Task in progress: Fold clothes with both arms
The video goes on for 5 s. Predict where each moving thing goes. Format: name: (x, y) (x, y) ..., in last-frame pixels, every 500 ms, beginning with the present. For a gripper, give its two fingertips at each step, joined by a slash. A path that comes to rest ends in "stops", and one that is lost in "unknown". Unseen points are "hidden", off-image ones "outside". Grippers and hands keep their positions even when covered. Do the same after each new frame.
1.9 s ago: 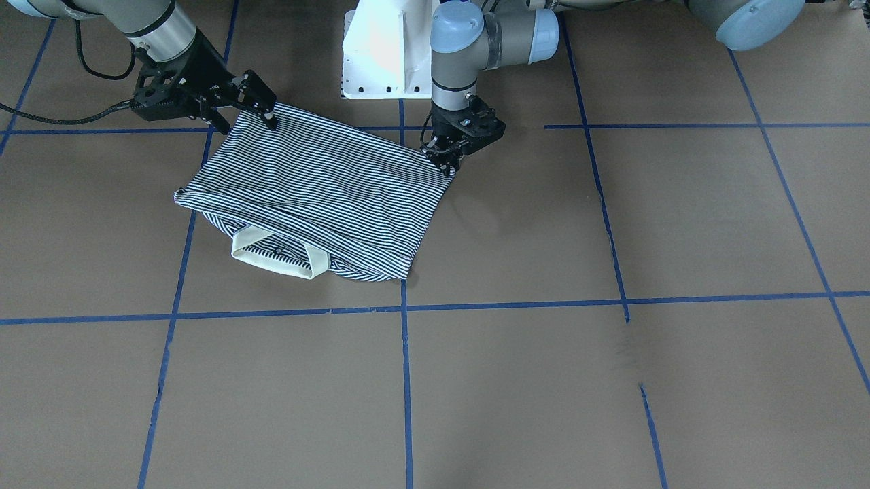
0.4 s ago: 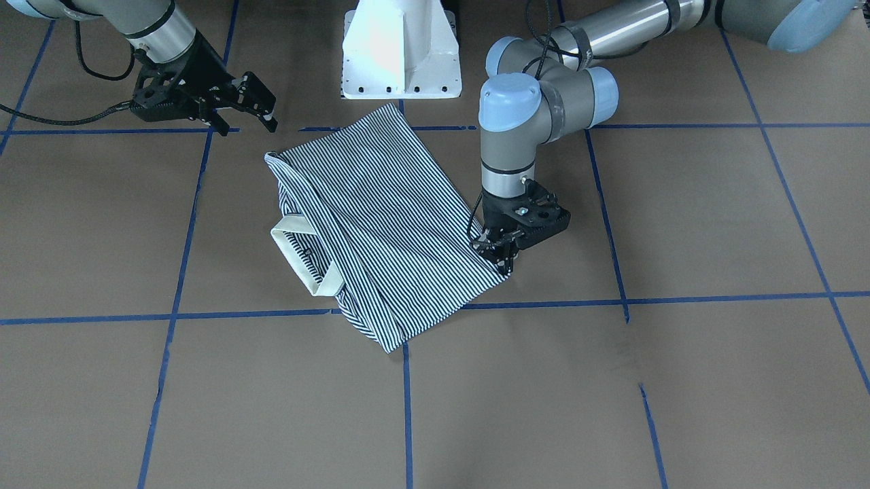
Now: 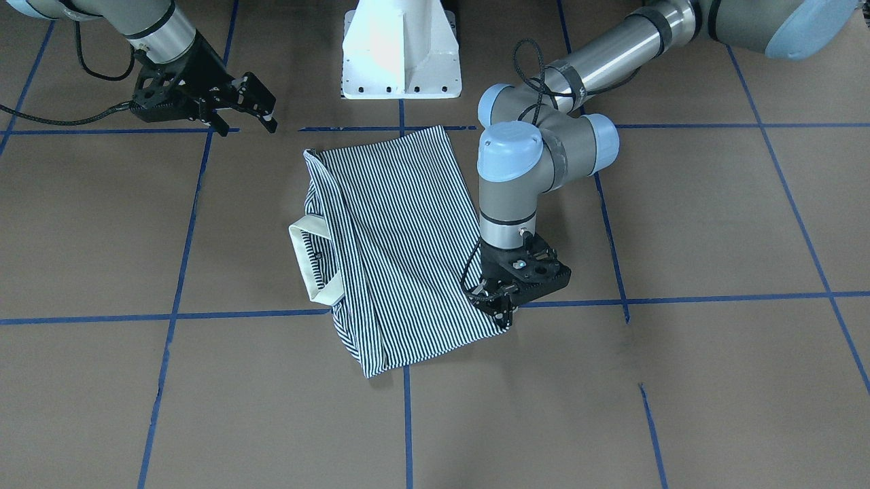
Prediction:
striped shirt with white collar: (398, 251) (405, 269) stops
robot's left gripper: (504, 324)/(503, 324) (491, 370)/(489, 371) (504, 384)/(480, 388) (522, 344)/(470, 348) (550, 272)/(497, 272) (557, 243)/(504, 243) (556, 243)/(503, 241) (555, 244)/(503, 243) (554, 245)/(502, 244) (550, 244)/(497, 242) (548, 243)/(495, 242)
robot's right gripper: (274, 130)/(230, 133) (274, 129)/(230, 133) (276, 130)/(231, 134) (291, 156)/(245, 159) (345, 174)/(295, 175) (370, 165)/(324, 170) (367, 169)/(322, 174) (362, 172)/(318, 177) (358, 174)/(315, 178) (343, 179)/(299, 182) (318, 168)/(272, 171)

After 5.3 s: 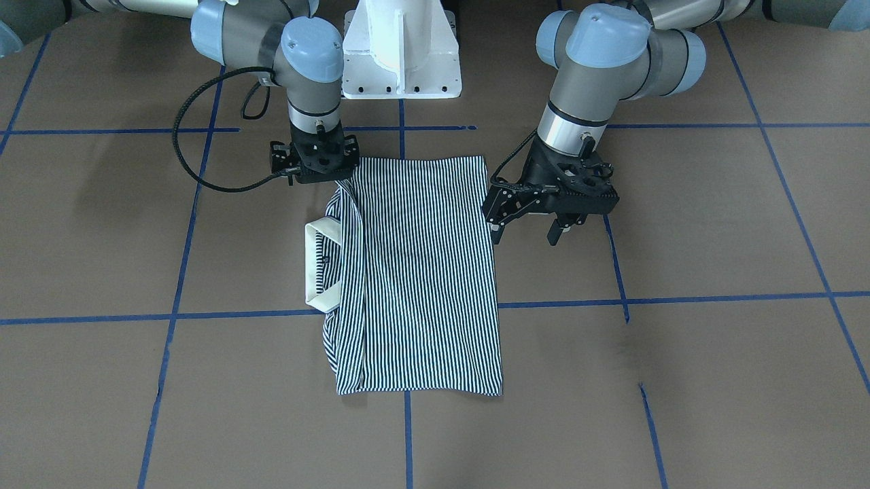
robot's right gripper: (338, 176)/(292, 182) (372, 205)/(326, 211) (365, 208)/(320, 213) (359, 208)/(314, 212) (355, 210)/(310, 213) (327, 218)/(280, 220) (295, 213)/(245, 216) (348, 204)/(301, 209) (354, 199)/(309, 204) (348, 205)/(303, 210) (340, 211)/(295, 215)

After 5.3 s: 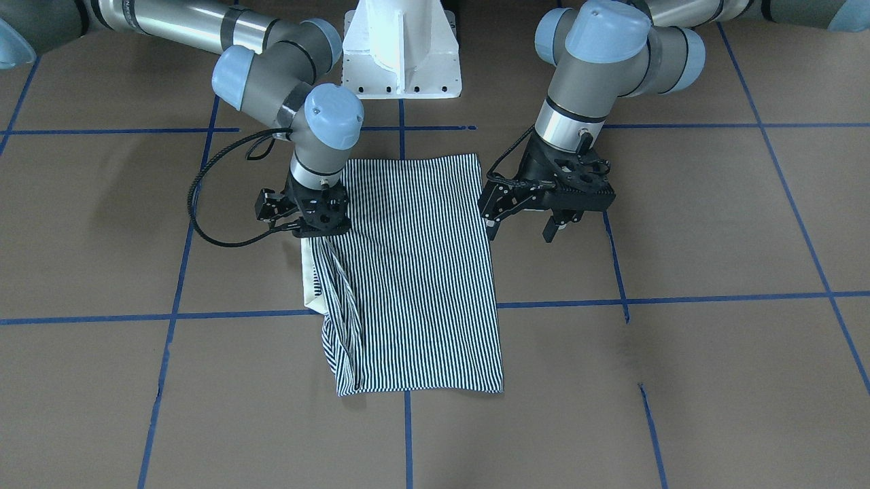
robot's left gripper: (543, 240)/(491, 237) (543, 240)/(490, 237) (546, 237)/(493, 234) (550, 237)/(497, 235) (548, 235)/(496, 231) (548, 234)/(495, 231) (545, 232)/(493, 228) (536, 217)/(487, 218) (509, 181)/(470, 198) (487, 155)/(454, 175) (484, 154)/(453, 173)
robot's right gripper: (319, 222)/(272, 226) (256, 245)/(202, 251) (327, 291)/(274, 301) (373, 307)/(324, 318) (364, 307)/(316, 319) (337, 319)/(288, 331) (248, 360)/(189, 378) (271, 340)/(210, 358) (288, 287)/(228, 299) (293, 259)/(234, 269) (294, 257)/(236, 266)

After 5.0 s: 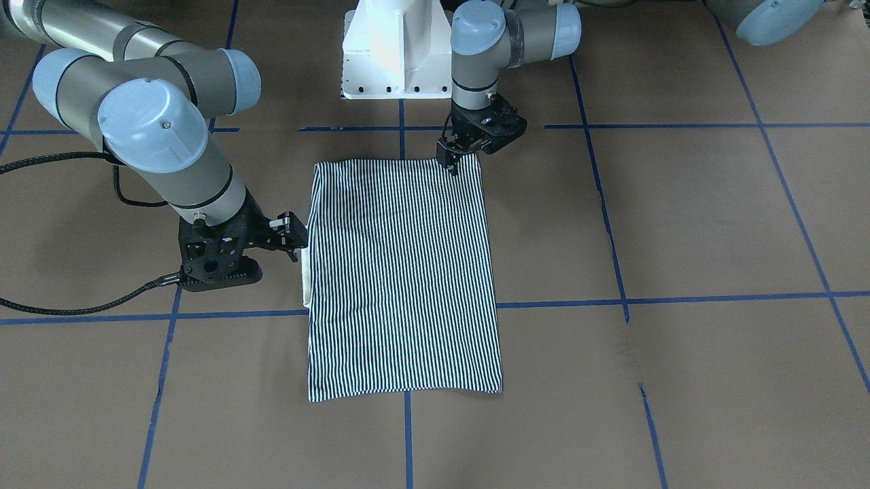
robot's left gripper: (484, 154)/(453, 173) (483, 157)/(455, 175) (475, 162)/(460, 172) (468, 163)/(467, 164) (467, 151)/(466, 152) stops
robot's right gripper: (294, 257)/(236, 266) (293, 257)/(235, 266) (292, 258)/(234, 266) (290, 258)/(233, 266) (315, 238)/(260, 240) (362, 199)/(320, 182) (379, 186)/(348, 162) (373, 178)/(343, 153) (372, 180)/(343, 155) (370, 185)/(341, 160) (367, 185)/(340, 162)

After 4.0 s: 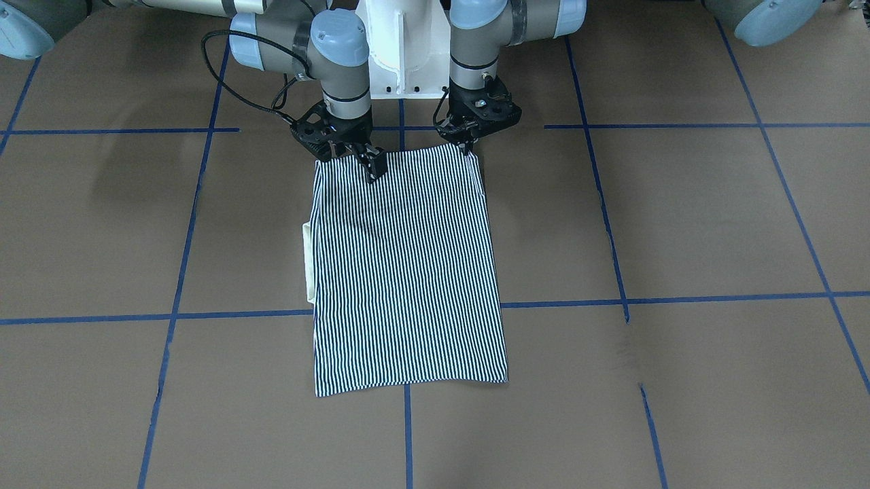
striped shirt with white collar: (405, 269) (405, 268) (405, 268) (404, 266) (402, 261) (401, 245) (402, 224) (402, 219) (402, 221) (402, 230) (402, 253)
robot's left gripper: (466, 153)/(465, 153) (465, 151)/(463, 152) (465, 151)/(464, 152) (465, 151)/(463, 152) (465, 151)/(463, 152) (459, 138)/(458, 138) (451, 100)/(449, 101) (453, 101)/(452, 102) (455, 126)/(454, 127) (458, 142)/(456, 143) (491, 234)/(489, 235)
robot's right gripper: (372, 180)/(343, 155) (370, 185)/(341, 160) (367, 185)/(341, 162) (363, 180)/(349, 168) (358, 172)/(357, 171) (364, 155)/(363, 153) (366, 131)/(364, 129) (362, 135)/(360, 134) (359, 144)/(357, 143) (355, 157)/(353, 156) (357, 248)/(354, 247)

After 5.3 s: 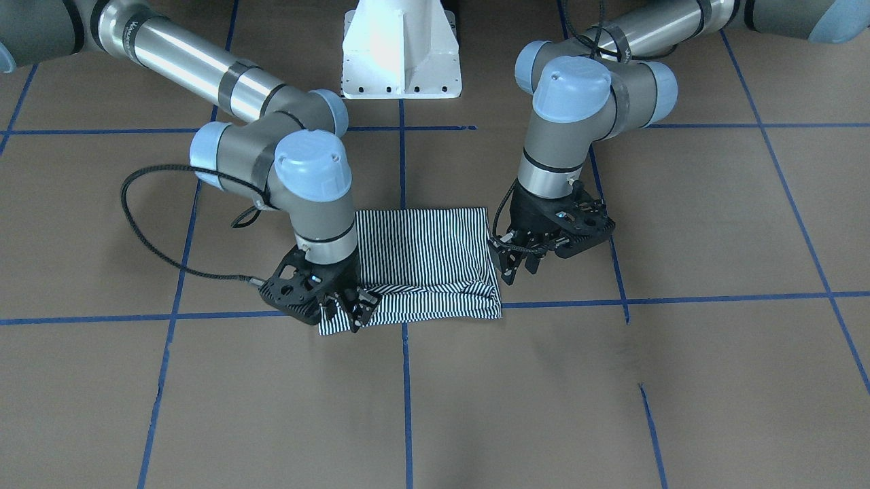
robot's left gripper: (526, 272)/(508, 280) (544, 265)/(501, 282) (584, 268)/(536, 281) (647, 274)/(598, 286) (658, 273)/(608, 285) (657, 272)/(607, 285) (655, 271)/(605, 283) (633, 269)/(585, 282) (525, 259)/(483, 274) (472, 278)/(432, 293) (454, 291)/(413, 304)
robot's right gripper: (355, 326)/(334, 316) (350, 357)/(302, 338) (374, 299)/(321, 287) (405, 268)/(355, 262) (402, 287)/(353, 285) (375, 316)/(324, 317) (345, 363)/(289, 369) (335, 375)/(275, 385) (270, 389)/(204, 399) (191, 397)/(123, 409) (170, 399)/(101, 411)

